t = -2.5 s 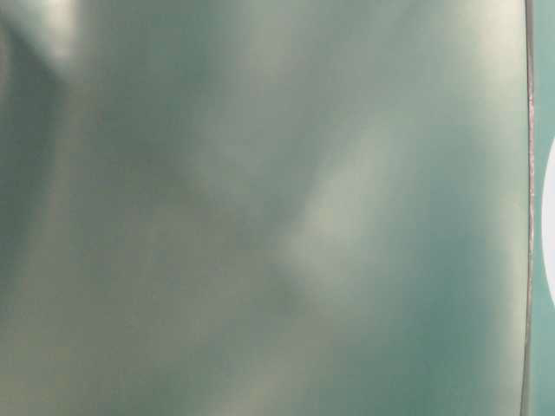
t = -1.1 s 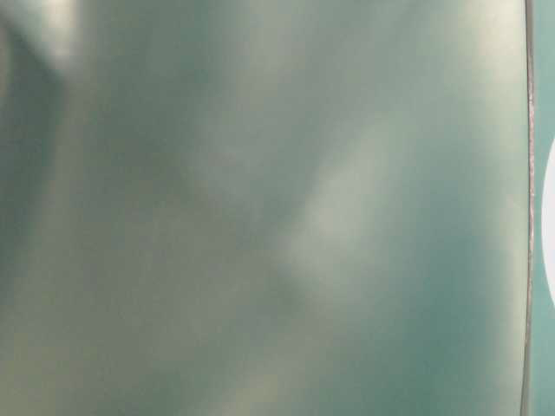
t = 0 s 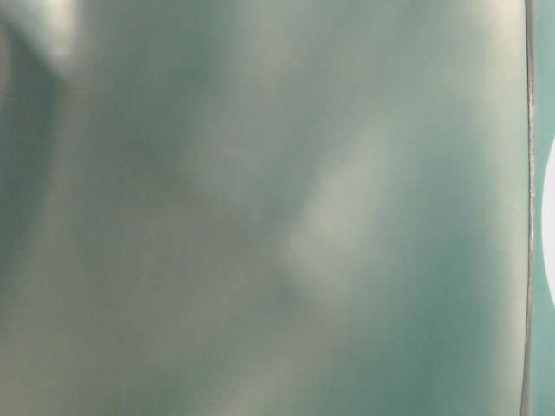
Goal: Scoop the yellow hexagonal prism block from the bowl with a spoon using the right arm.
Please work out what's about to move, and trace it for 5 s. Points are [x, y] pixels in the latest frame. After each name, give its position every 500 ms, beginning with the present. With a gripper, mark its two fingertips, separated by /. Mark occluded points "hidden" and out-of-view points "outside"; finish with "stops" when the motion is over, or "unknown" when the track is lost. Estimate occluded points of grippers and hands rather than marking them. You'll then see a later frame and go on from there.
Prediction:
red plastic spoon: hidden hidden hidden hidden hidden hidden hidden hidden [538, 35] [488, 58] [515, 98]
black robot gripper: outside outside outside outside outside outside outside outside outside [456, 32]/[463, 20] [502, 91]/[507, 80]

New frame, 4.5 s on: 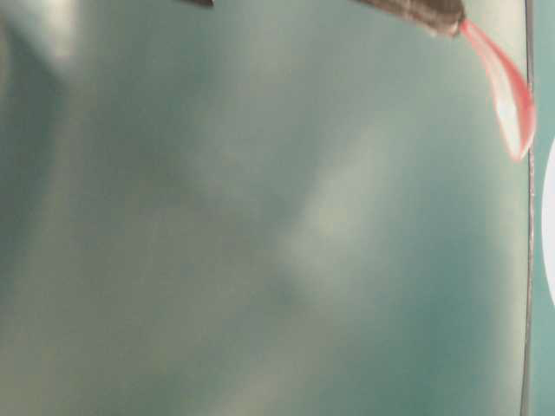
red plastic spoon: [486, 59] [517, 100] [531, 108] [535, 106] [537, 104] [539, 114] [544, 145] [546, 171] [543, 187] [534, 194] [485, 207]
black robot gripper: [456, 32]/[463, 20] [504, 94]/[509, 83] [529, 111]/[534, 100] [540, 112]/[543, 101] [549, 111]/[550, 100] [553, 123]/[553, 112] [553, 159]/[553, 144] [553, 187]/[553, 172] [553, 205]/[553, 190] [545, 210]/[546, 196] [486, 207]/[491, 195]

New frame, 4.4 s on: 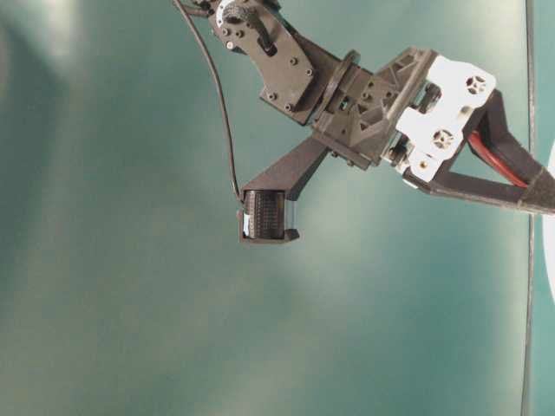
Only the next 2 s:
red plastic spoon: [541, 192] [492, 205] [442, 218] [395, 194] [367, 173]
yellow hexagonal prism block: hidden hidden [449, 293] [405, 261] [370, 236]
black robot gripper: [553, 211]/[553, 196] [495, 207]/[499, 195] [435, 204]/[444, 194] [382, 173]/[392, 166] [351, 150]/[361, 144]

